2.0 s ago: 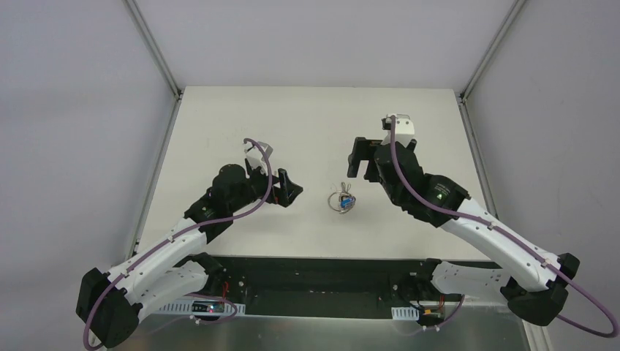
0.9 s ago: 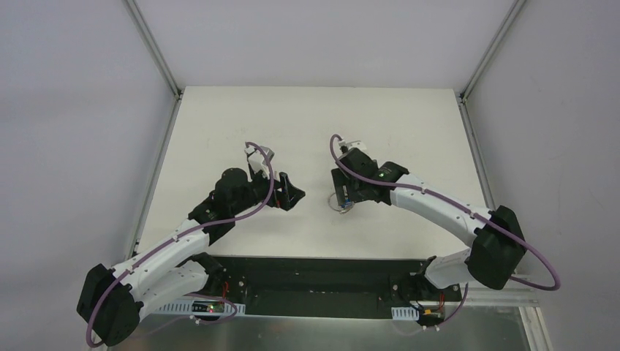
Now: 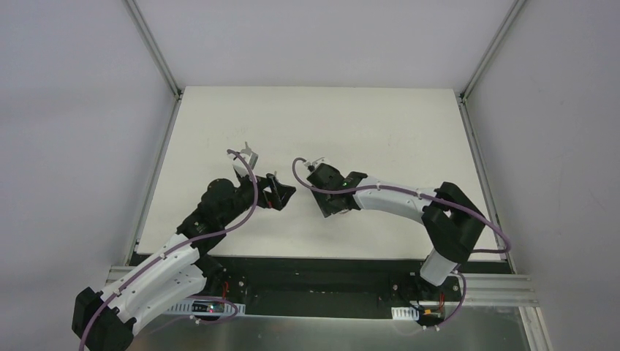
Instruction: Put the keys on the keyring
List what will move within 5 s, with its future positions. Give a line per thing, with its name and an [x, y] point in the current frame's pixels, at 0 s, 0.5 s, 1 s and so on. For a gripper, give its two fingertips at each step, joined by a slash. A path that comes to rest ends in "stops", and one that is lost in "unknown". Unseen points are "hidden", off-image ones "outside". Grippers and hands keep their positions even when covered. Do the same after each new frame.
large metal keyring with tagged keys: [341, 200] [341, 200] [345, 195] [356, 184] [317, 187] [302, 194] [316, 199] stops
robot's right gripper: [327, 209]/[339, 203] [326, 206]/[334, 202] [336, 202]/[336, 202] [350, 172]/[350, 172] [313, 176]/[313, 176] [304, 176]/[304, 176] [344, 170]/[352, 180] [328, 180]/[339, 183] [318, 177]/[326, 177] [315, 181]/[327, 179] [315, 185]/[327, 183]

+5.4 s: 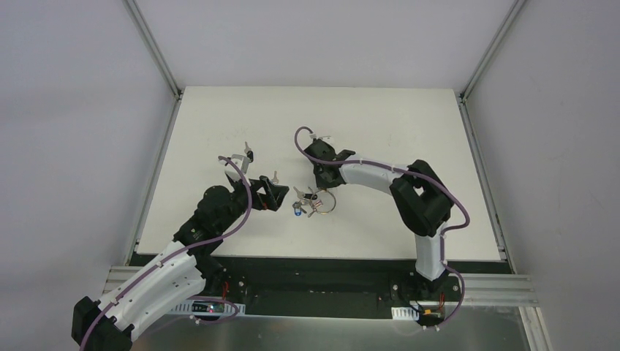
large metal keyring with tagged keys: [317, 200] [343, 222] [354, 230] [354, 230] [350, 230] [327, 201] [328, 186] [327, 186] [331, 186] stops
robot's right gripper: [325, 185]/[327, 184] [357, 214]/[369, 218] [355, 207]/[359, 207] [357, 234]/[357, 234] [348, 240]/[348, 240] [330, 187]/[330, 187] [332, 176]/[332, 176] [325, 172]/[325, 172] [334, 192]/[334, 192] [341, 193]/[341, 193] [316, 164]/[316, 164]

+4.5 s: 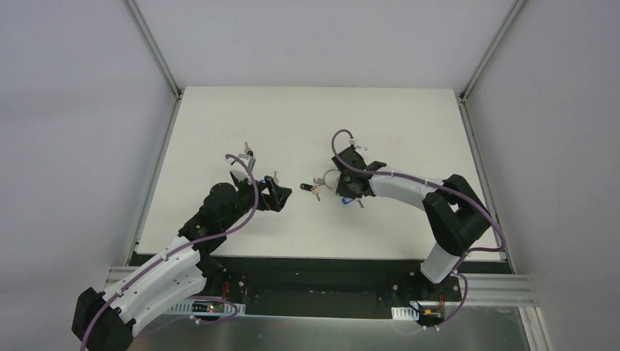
large metal keyring with tagged keys: [334, 185] [334, 186] [333, 186] [338, 192] [341, 195] stops
robot's right gripper: [341, 193]/[341, 193] [317, 164]/[317, 164] [315, 170]/[315, 170] [328, 195]/[328, 195] [343, 195]/[344, 195] [333, 204]/[333, 204] [333, 208]/[333, 208] [366, 212]/[366, 212] [342, 204]/[350, 205] [336, 201]/[343, 201] [336, 203]/[343, 204]

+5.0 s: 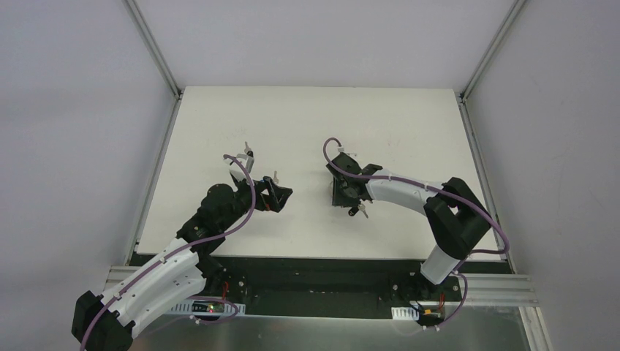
large metal keyring with tagged keys: [345, 194] [345, 194] [344, 195] [341, 201] [334, 209] [328, 212] [316, 213] [310, 220] [314, 226] [316, 222] [312, 214]
robot's left gripper: [268, 183]/[291, 188] [268, 183]/[291, 188] [268, 183]/[291, 189] [282, 186]/[302, 196] [301, 189]/[317, 208] [311, 187]/[323, 217] [317, 190]/[326, 220] [322, 200]/[324, 213] [324, 212]/[325, 214] [323, 208]/[324, 210] [317, 201]/[318, 203]
robot's right gripper: [336, 203]/[343, 204] [338, 205]/[341, 205] [341, 206]/[341, 206] [345, 198]/[345, 198] [346, 205]/[346, 205] [336, 211]/[336, 211] [323, 212]/[323, 212] [321, 213]/[321, 213] [323, 215]/[323, 215] [314, 211]/[324, 208] [317, 199]/[327, 196]

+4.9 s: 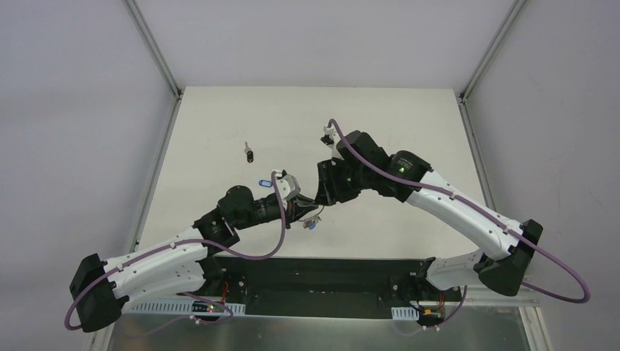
robot's left gripper: [317, 202]/[318, 203] [315, 198]/[316, 200] [311, 197]/[312, 199] [311, 197]/[311, 198] [310, 197]/[311, 198] [310, 197]/[310, 198] [309, 197]/[310, 199] [309, 197]/[310, 199] [309, 197]/[310, 199] [307, 195]/[311, 201] [304, 193]/[310, 204]
robot's right gripper: [317, 200]/[328, 197] [308, 190]/[317, 187] [306, 194]/[311, 192] stops

